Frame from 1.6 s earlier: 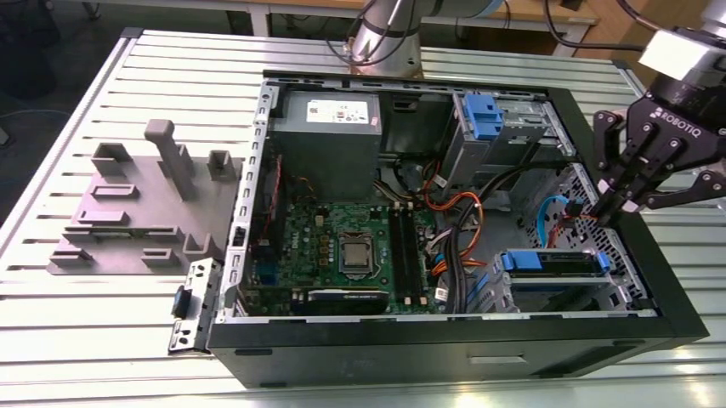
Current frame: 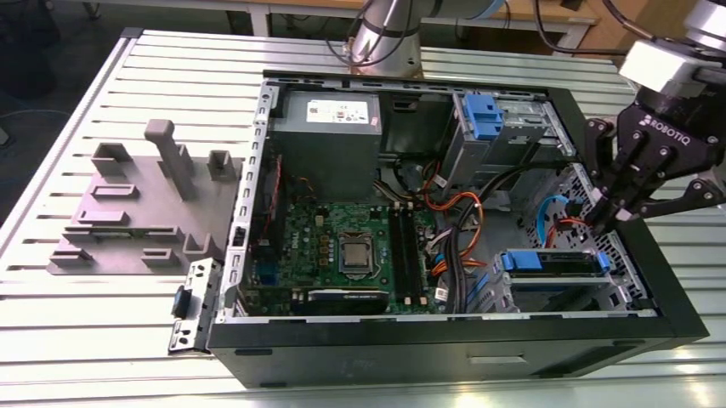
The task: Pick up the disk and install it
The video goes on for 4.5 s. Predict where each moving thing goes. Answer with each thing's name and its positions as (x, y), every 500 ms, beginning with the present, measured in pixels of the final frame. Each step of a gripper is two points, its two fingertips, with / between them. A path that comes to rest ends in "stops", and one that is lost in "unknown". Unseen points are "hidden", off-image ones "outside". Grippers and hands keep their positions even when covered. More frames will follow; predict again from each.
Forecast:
black Robotiq gripper: (585, 222)/(593, 229) (584, 223)/(591, 230) (582, 225)/(589, 232) (580, 226)/(587, 233) (578, 226)/(585, 233) (575, 226)/(582, 233) (574, 227)/(581, 235) (574, 230)/(581, 238) stops

